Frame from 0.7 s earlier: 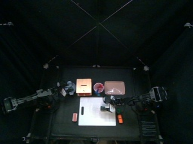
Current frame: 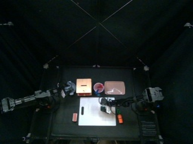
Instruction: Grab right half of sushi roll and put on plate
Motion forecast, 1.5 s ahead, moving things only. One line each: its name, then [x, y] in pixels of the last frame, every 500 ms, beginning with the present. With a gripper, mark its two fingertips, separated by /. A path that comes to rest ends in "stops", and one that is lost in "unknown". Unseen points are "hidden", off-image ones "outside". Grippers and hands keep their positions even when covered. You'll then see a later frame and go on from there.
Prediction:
dark green sushi roll half: [103, 109] [104, 106] [110, 97] [115, 87]
robot's right gripper: [101, 111]/[102, 105] [102, 110]/[102, 105] [108, 98]/[110, 93] [113, 89]/[115, 86]

